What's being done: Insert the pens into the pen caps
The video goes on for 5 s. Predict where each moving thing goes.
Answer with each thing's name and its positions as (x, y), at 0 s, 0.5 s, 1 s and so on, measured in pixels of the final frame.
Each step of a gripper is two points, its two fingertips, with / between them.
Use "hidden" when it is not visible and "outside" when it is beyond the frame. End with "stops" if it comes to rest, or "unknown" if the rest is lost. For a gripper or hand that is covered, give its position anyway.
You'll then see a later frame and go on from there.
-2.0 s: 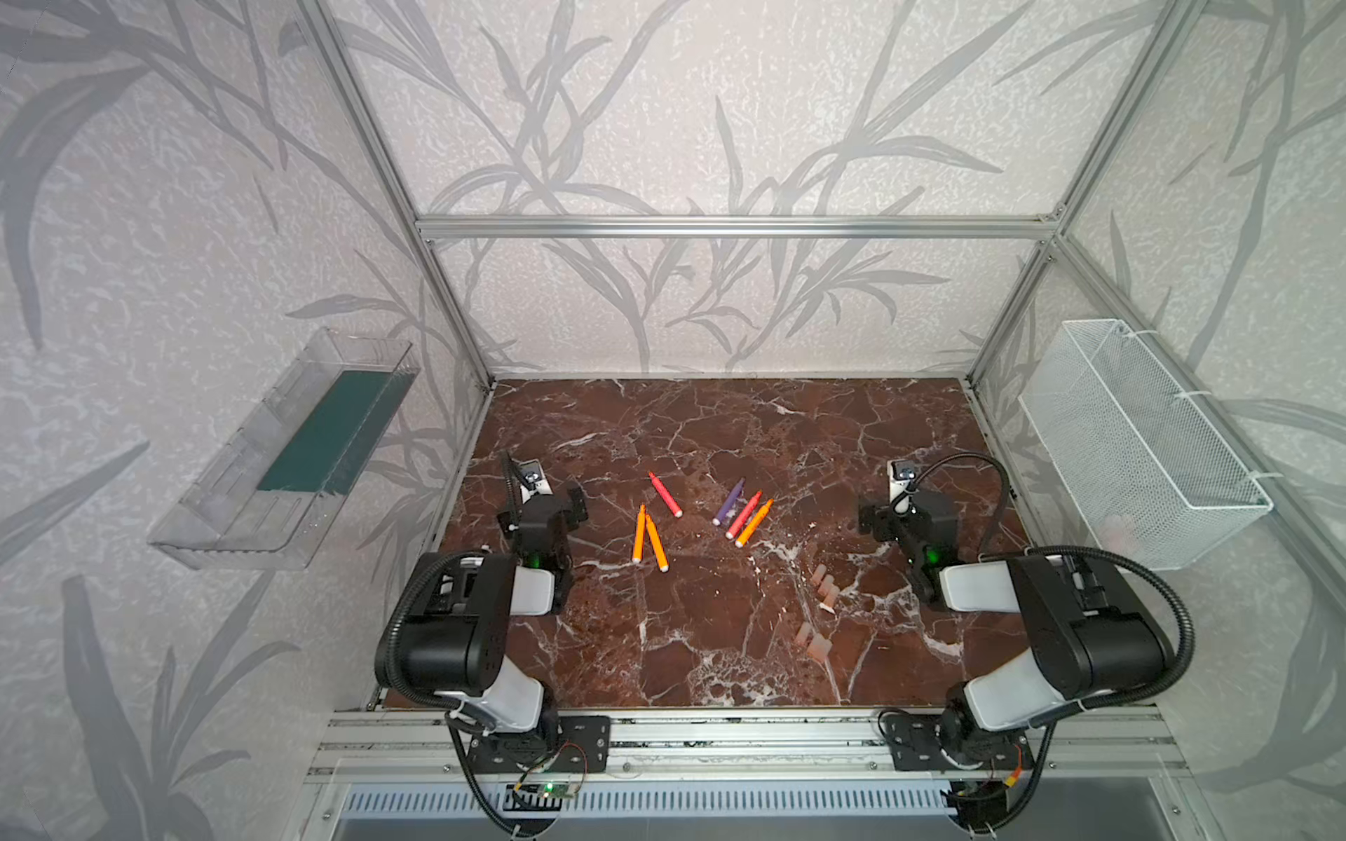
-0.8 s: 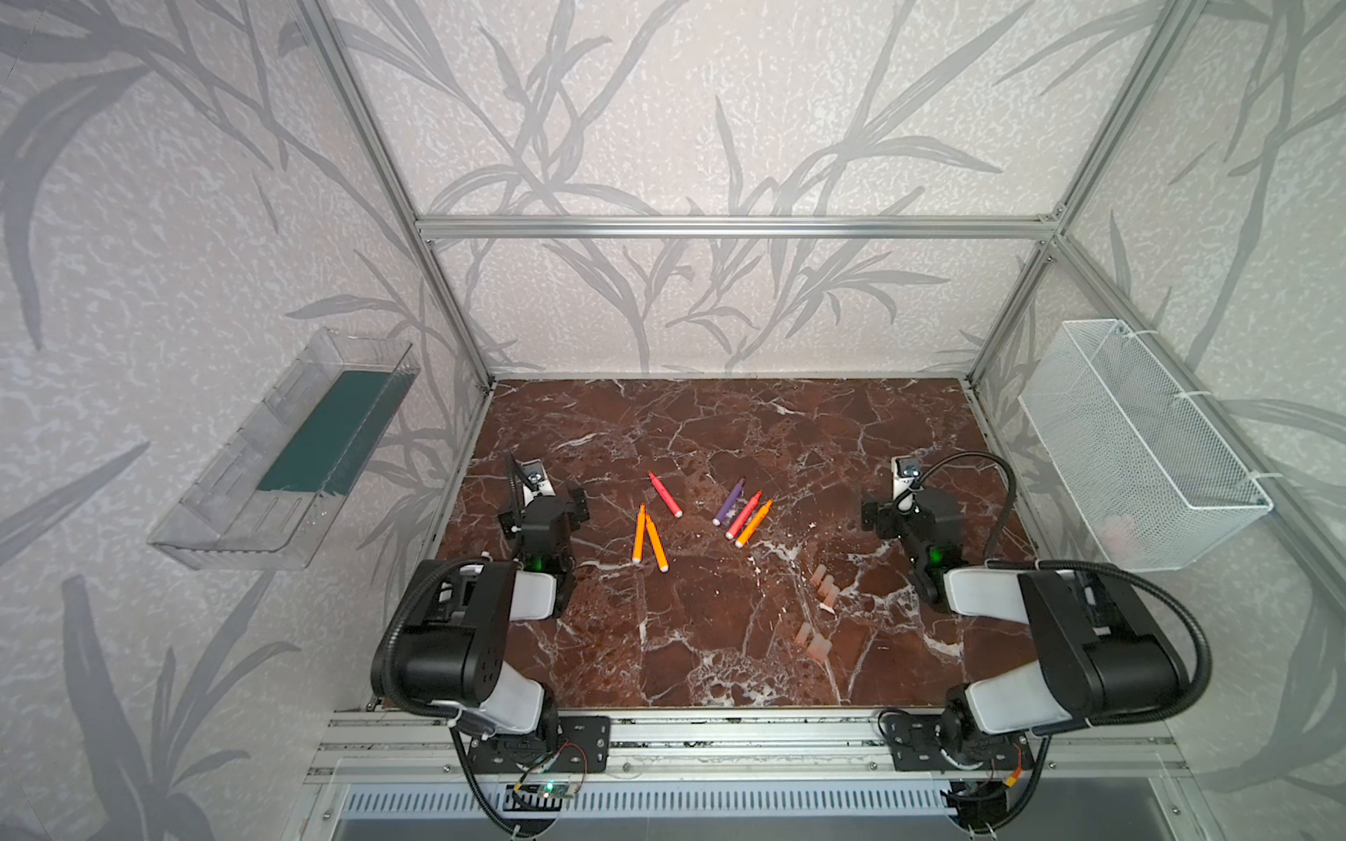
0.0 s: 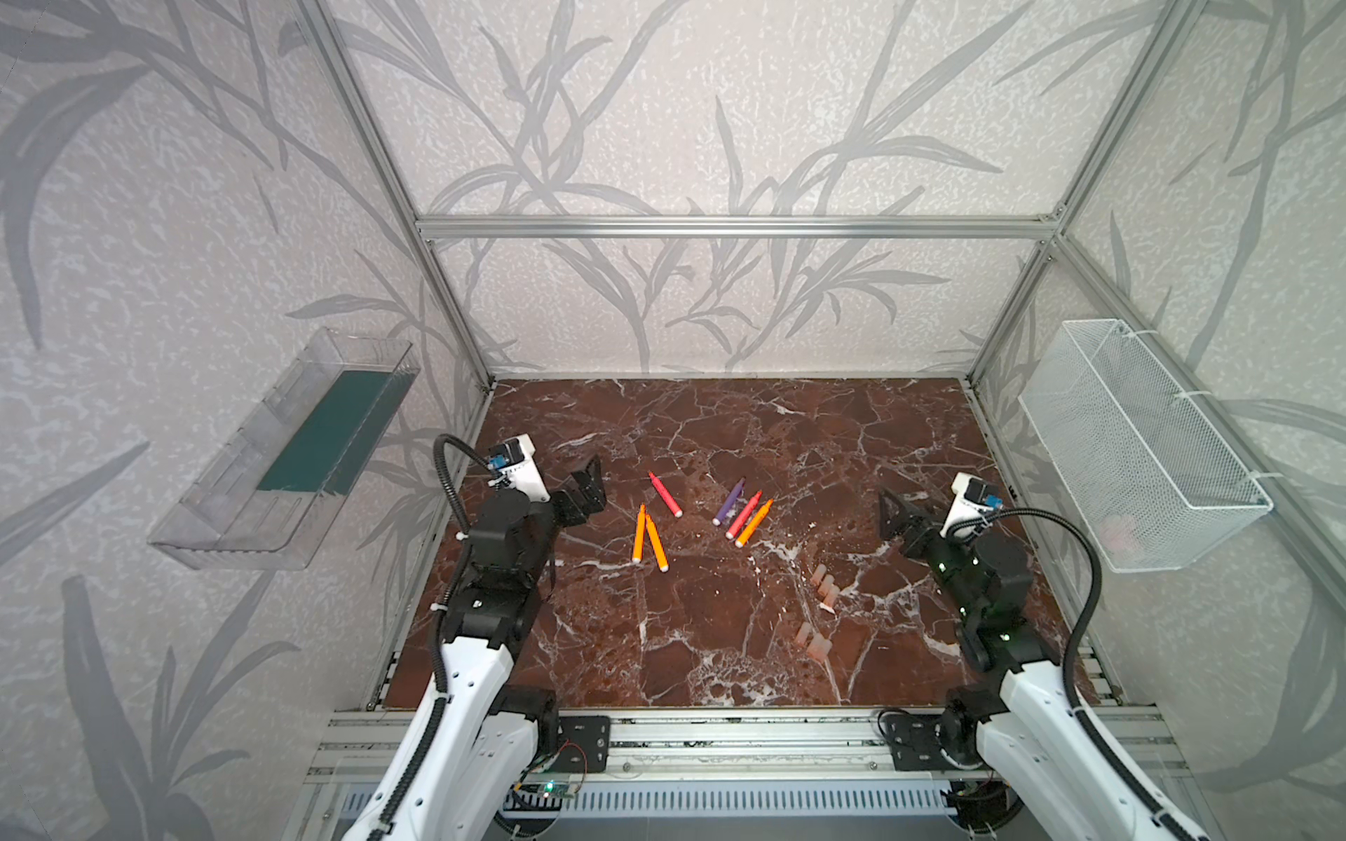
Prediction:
robot's left gripper: (545, 470)/(594, 457) (533, 494)/(578, 471) (554, 509)/(595, 487) (651, 522)/(680, 519) (737, 525)/(755, 531) (747, 531)/(761, 537) (743, 532)/(758, 539) (745, 534)/(758, 541) (757, 538)/(763, 541) (761, 531)/(766, 533) (763, 545)/(767, 547)
robot's right gripper: (881, 491)/(922, 497) (882, 493)/(924, 509) (886, 497)/(931, 518) (884, 496)/(929, 517) (884, 495)/(929, 516) (884, 495)/(929, 516) (883, 496)/(928, 517) (883, 496)/(928, 517) (883, 497)/(928, 518) (874, 498)/(916, 518) (786, 509)/(810, 515)

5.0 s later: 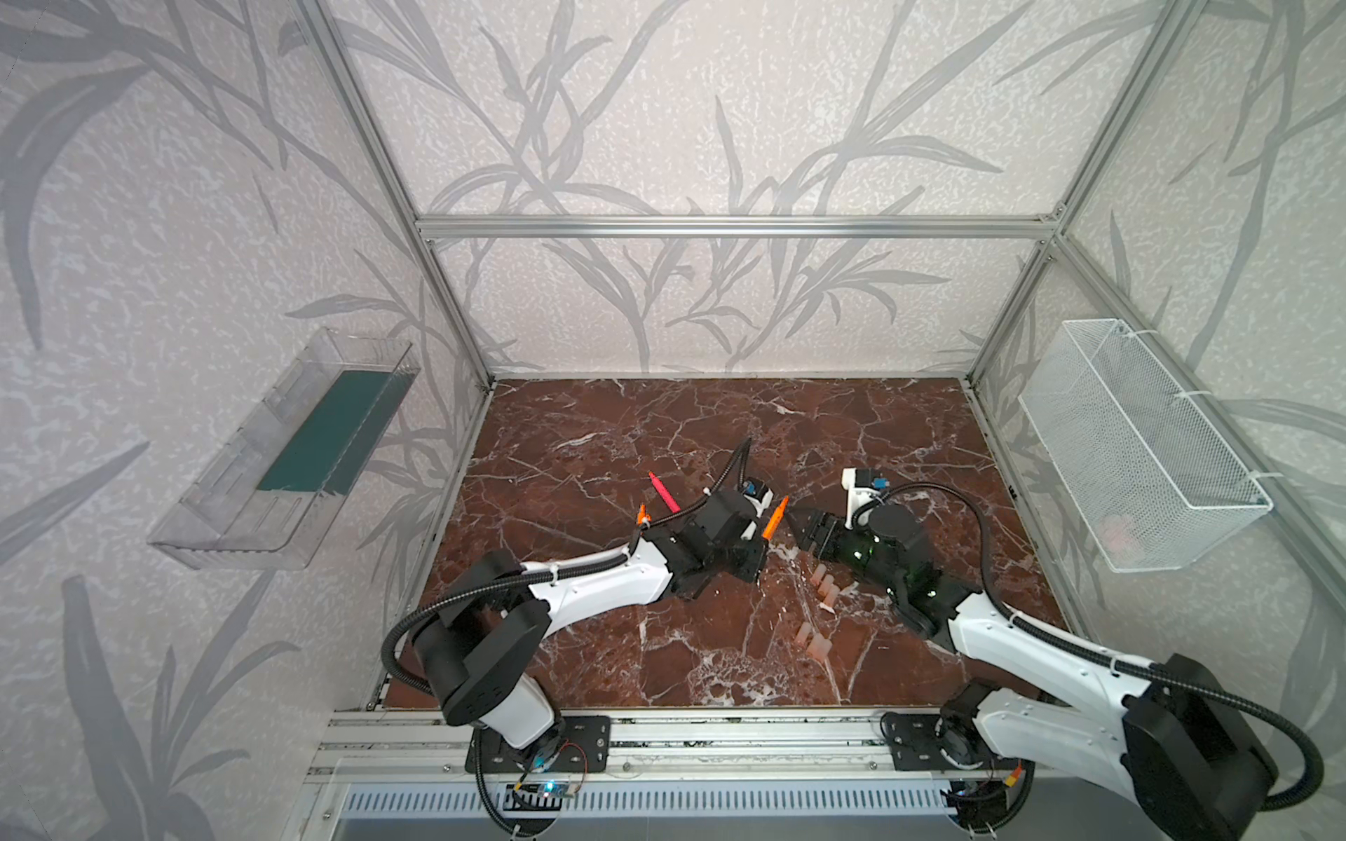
orange pen: (774, 521) (782, 521) (784, 521) (780, 524) (776, 529) (767, 527) (723, 510) (695, 518) (687, 531) stops
robot's left gripper: (763, 545)/(767, 547) (772, 544)/(776, 546) (774, 547)/(778, 550) (769, 542)/(784, 551) (767, 540)/(779, 548) (766, 543)/(772, 546) (724, 523)/(730, 524) (700, 538)/(705, 539) (691, 550)/(697, 551) stops
robot's right gripper: (786, 509)/(810, 515) (777, 511)/(792, 516) (781, 511)/(785, 513) (772, 516)/(776, 516) (769, 521)/(773, 522) (763, 525)/(779, 528) (807, 537)/(836, 545) (840, 587)/(863, 595) (832, 599)/(855, 604) (824, 592)/(842, 595) (829, 592)/(841, 594)

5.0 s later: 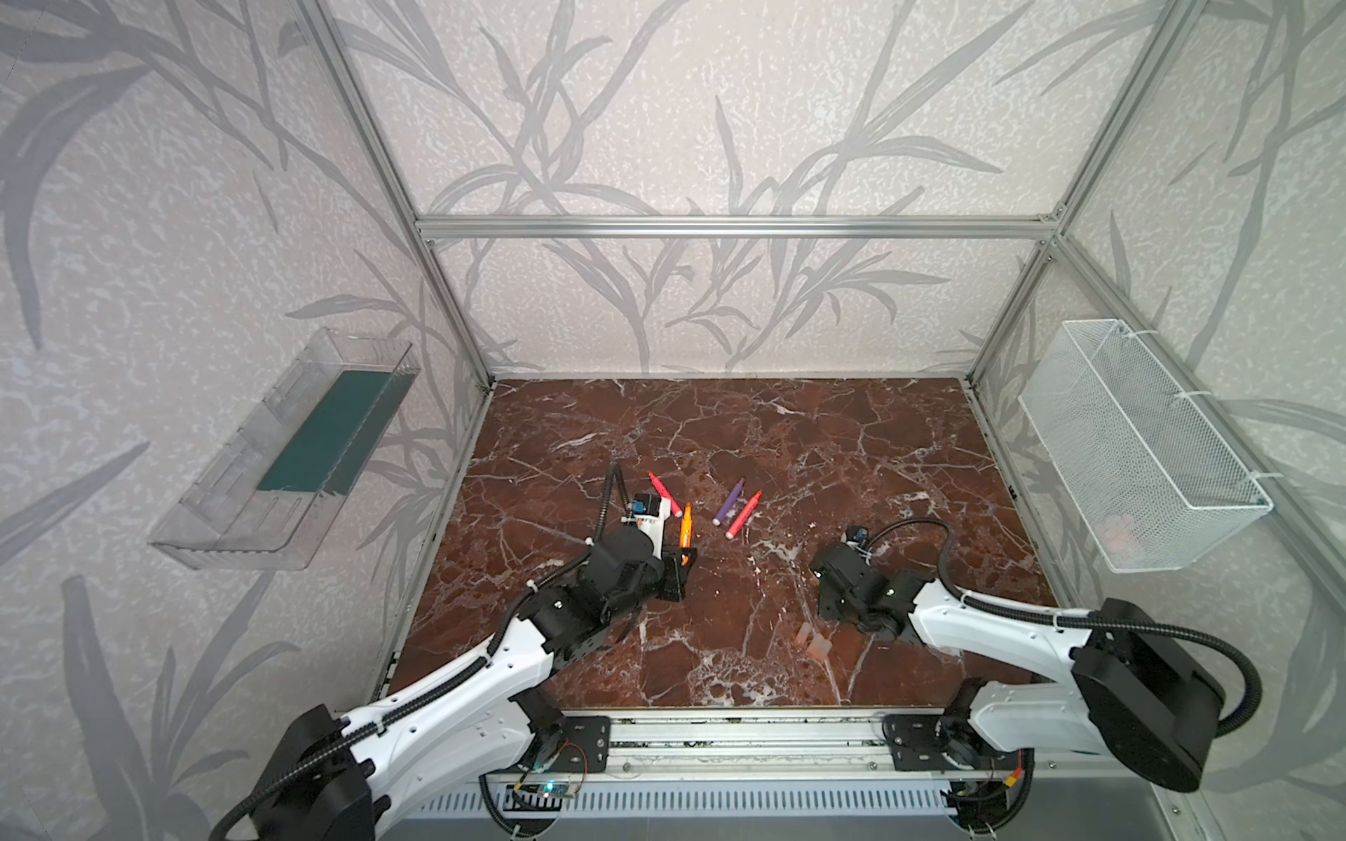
orange pen: (686, 534) (686, 534) (686, 534) (702, 541) (719, 548) (747, 551) (762, 554) (765, 556) (765, 557) (760, 563) (752, 572)
translucent pink pen cap: hidden hidden hidden hidden (822, 532) (808, 521) (791, 512) (783, 511) (779, 516) (771, 526) (761, 538)
robot's left gripper: (691, 551)/(697, 552) (691, 551)/(697, 552) (690, 551)/(696, 552) (699, 555)/(704, 556) (725, 564)/(730, 566) (749, 562)/(754, 565) (765, 570)/(770, 574) (770, 571)/(774, 575) (770, 571)/(775, 574) (765, 572)/(769, 575) (756, 582)/(760, 585)
robot's right gripper: (829, 592)/(841, 594) (831, 591)/(843, 593) (835, 589)/(841, 590) (850, 568)/(855, 571) (825, 530)/(829, 530) (808, 512)/(813, 512) (789, 504)/(793, 503) (779, 505)/(782, 504) (780, 505)/(784, 505) (769, 521)/(772, 521) (760, 537)/(764, 537)

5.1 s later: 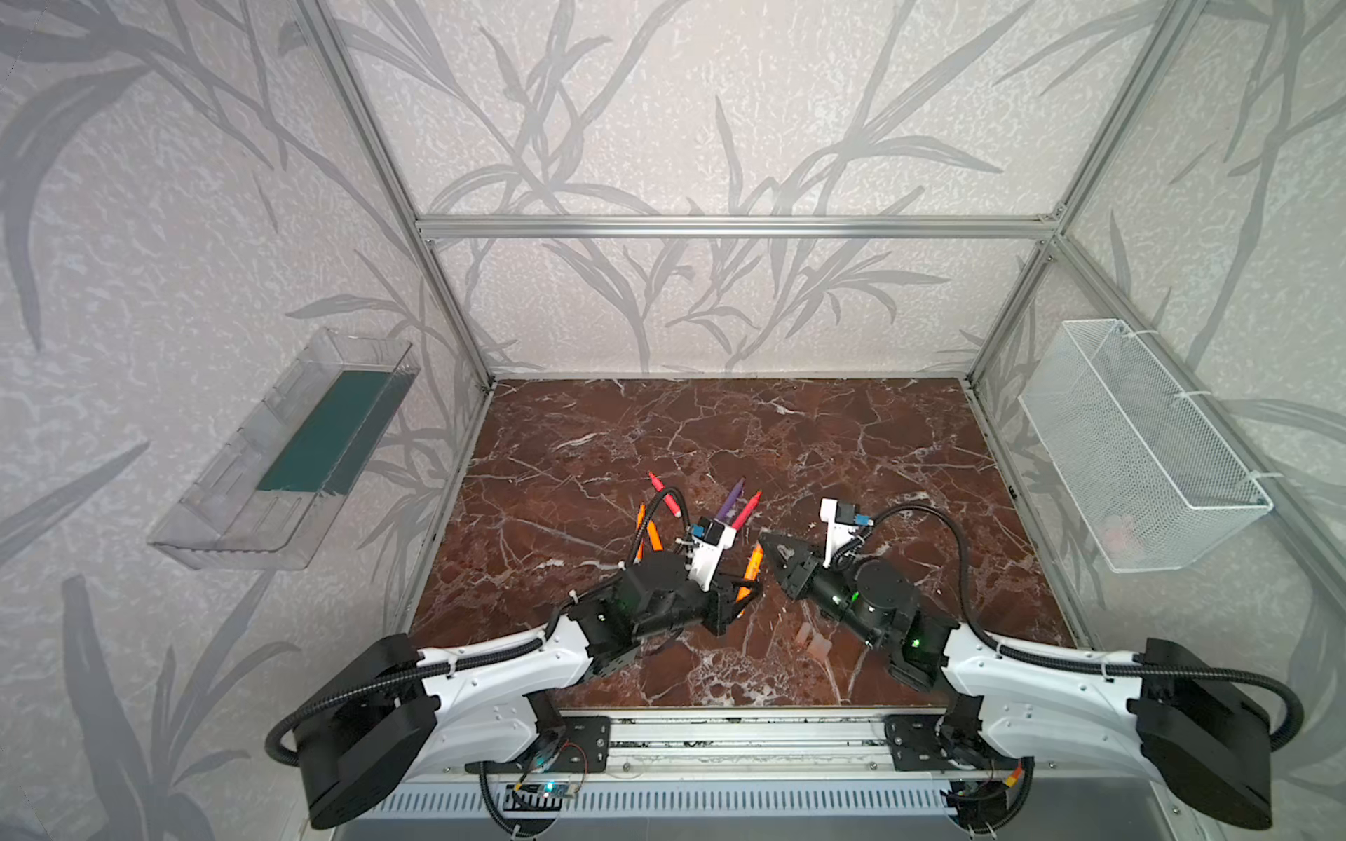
robot's right gripper: (759, 538)/(764, 538) (778, 541)/(795, 538) (770, 500)/(802, 498) (758, 504)/(788, 505) (749, 513)/(764, 514) (750, 514)/(757, 515) (751, 514)/(755, 514) (765, 512)/(768, 512) (763, 520)/(767, 520) (747, 530)/(751, 530) (753, 533)/(757, 533)

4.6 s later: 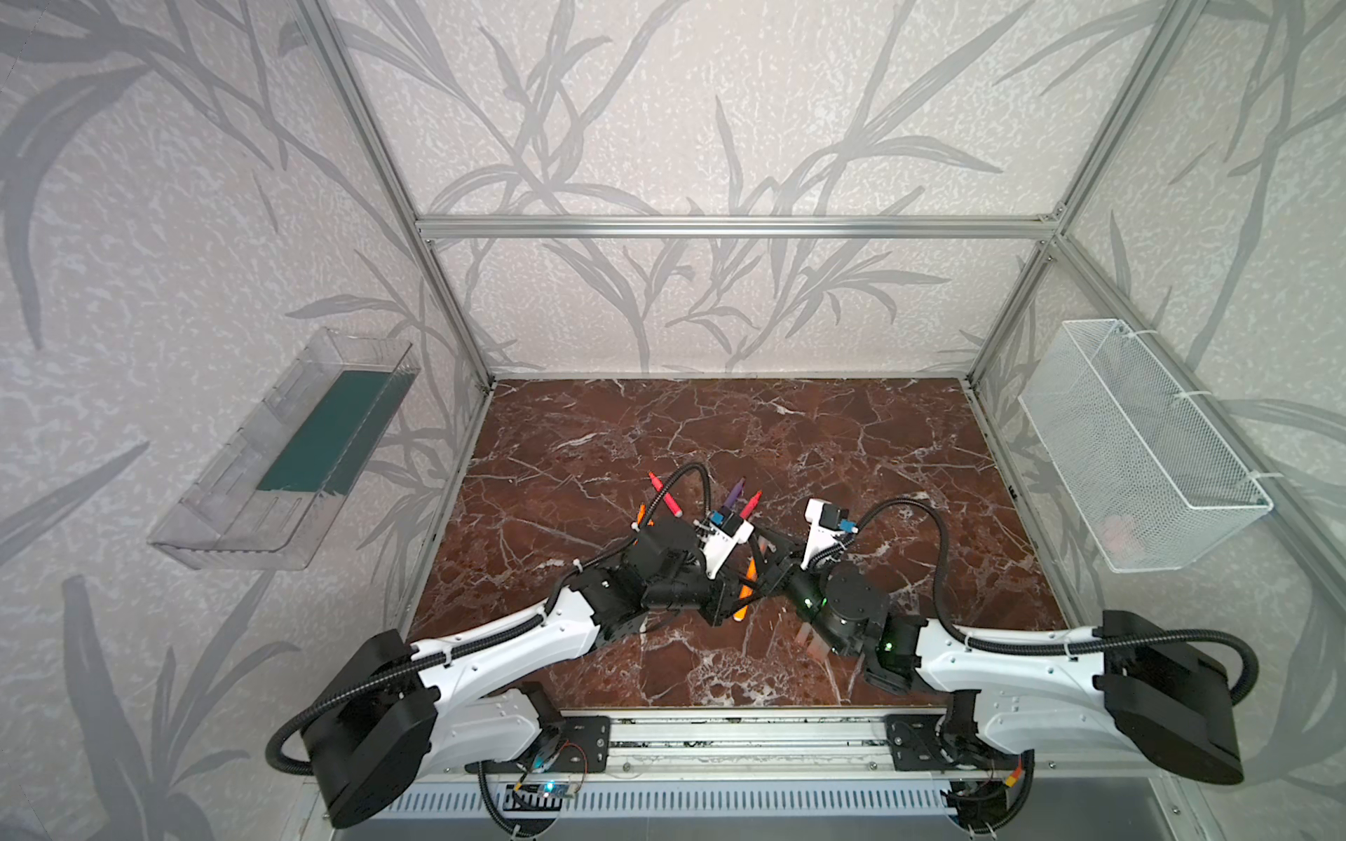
orange pen: (747, 589) (745, 559) (727, 520) (716, 506) (711, 500) hidden hidden (702, 496) (702, 496) (702, 486) hidden
translucent pink pen cap: (755, 555) (757, 524) (734, 490) (720, 483) (715, 481) hidden hidden hidden hidden (713, 454) hidden
robot's left gripper: (758, 580)/(762, 583) (758, 574)/(762, 579) (730, 518)/(735, 520) (711, 525)/(717, 526) (712, 525)/(718, 526) (705, 521)/(711, 522) (702, 496)/(708, 496) (699, 494)/(705, 494) (701, 492)/(709, 492) (694, 481)/(716, 482) (700, 487)/(704, 487)
robot's right gripper: (745, 533)/(749, 533) (756, 534)/(761, 534) (782, 554)/(819, 544) (879, 515)/(934, 528) (902, 517)/(958, 536) (895, 512)/(949, 531) stops

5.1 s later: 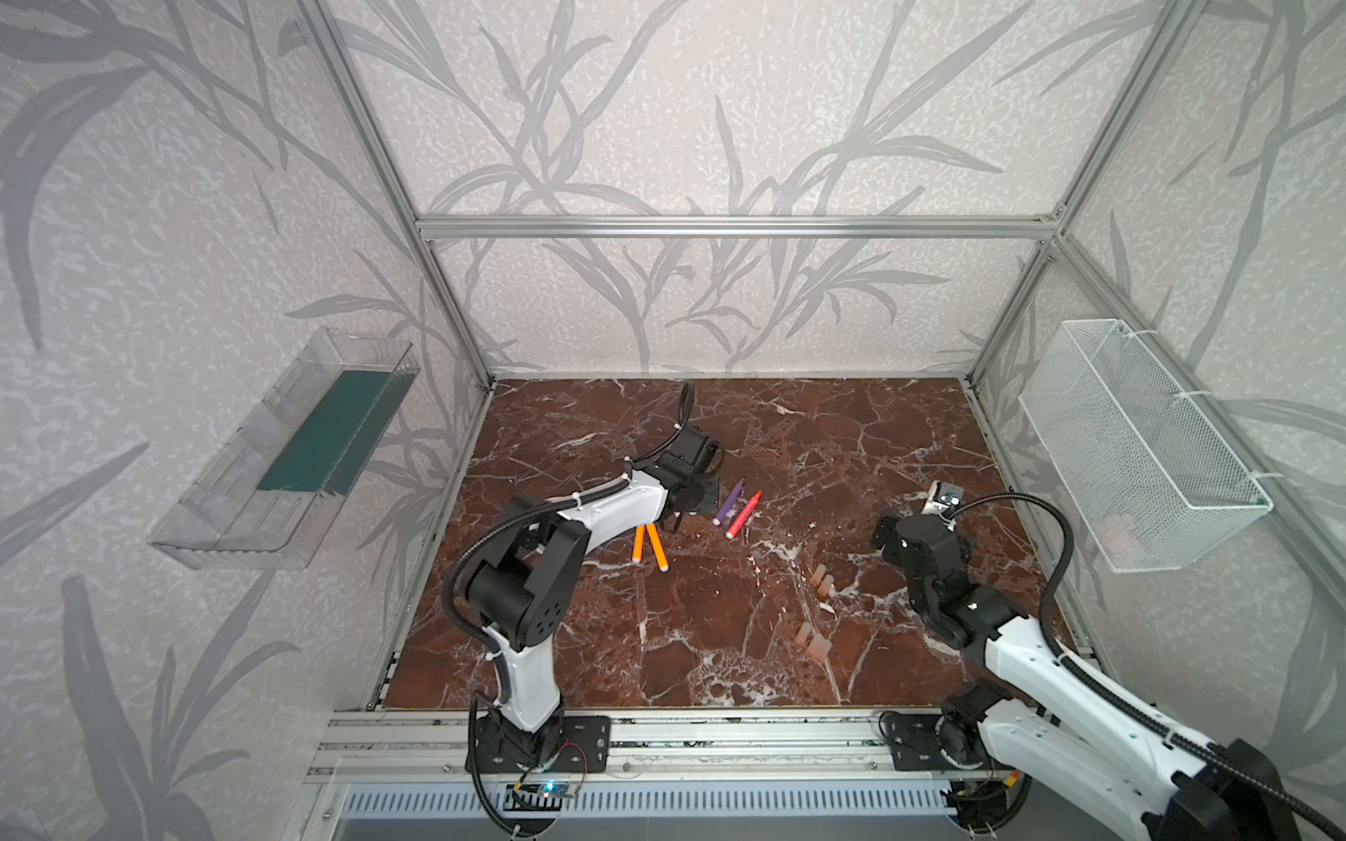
pink-red pen: (744, 515) (744, 515) (744, 515) (744, 515) (744, 515) (744, 515) (744, 515) hidden hidden (765, 512) (776, 511)
robot's left gripper: (699, 492)/(704, 492) (695, 496)/(713, 497) (692, 494)/(717, 494) (708, 497)/(734, 502) (735, 525)/(757, 533) (738, 521)/(760, 529) (737, 525)/(758, 533) (735, 527)/(762, 536) (752, 530)/(761, 533) (750, 534)/(755, 536) (769, 543)/(773, 545)
robot's right gripper: (888, 510)/(942, 527) (879, 511)/(931, 527) (790, 481)/(809, 485) (890, 477)/(931, 494) (888, 480)/(929, 497) (887, 480)/(928, 496) (886, 480)/(927, 496) (888, 483)/(928, 499) (891, 488)/(932, 505) (870, 494)/(905, 510) (794, 522)/(820, 535)

